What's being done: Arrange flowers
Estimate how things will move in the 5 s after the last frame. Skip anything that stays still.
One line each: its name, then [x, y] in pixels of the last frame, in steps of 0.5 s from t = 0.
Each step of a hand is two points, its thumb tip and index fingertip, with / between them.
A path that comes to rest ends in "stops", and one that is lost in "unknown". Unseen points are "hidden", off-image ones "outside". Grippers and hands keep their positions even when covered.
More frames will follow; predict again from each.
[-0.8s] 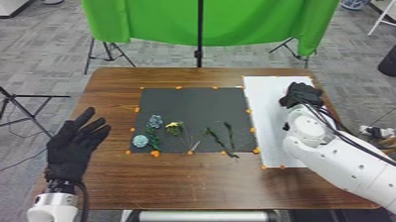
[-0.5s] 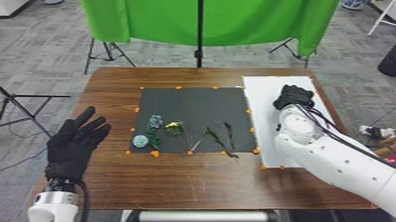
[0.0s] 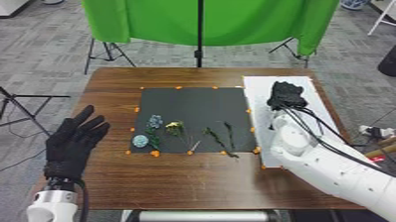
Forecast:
cream flower head: hidden [212, 103] [206, 114] [200, 125] [194, 136] stops
dark teal flower head: hidden [302, 104] [302, 104] [302, 104] [302, 104] hidden hidden hidden hidden [222, 120] [221, 127]
right hand: [271, 106]/[270, 101] [212, 107]/[212, 100] [221, 105]/[222, 95] [230, 102]/[233, 90] [238, 100]/[244, 85] [261, 103]/[266, 91] [284, 106]/[288, 97] [284, 109]/[286, 103] [248, 114]/[248, 107] [223, 123]/[223, 115] [227, 123]/[229, 112]

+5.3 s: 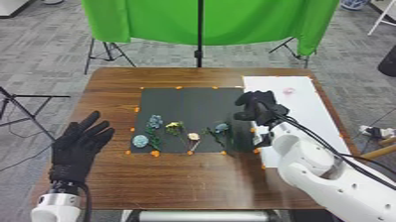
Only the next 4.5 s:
pink flower head: [289, 92] hidden hidden hidden hidden hidden hidden [244, 138] stops
right hand: [235, 116]/[236, 103] [253, 106]/[254, 96] [271, 96]/[272, 89] [285, 94]/[285, 88] [285, 100]/[285, 93] [271, 106]/[272, 99] [258, 117]/[260, 110] [245, 128]/[247, 121] [248, 109]/[251, 102] [256, 106]/[255, 97]

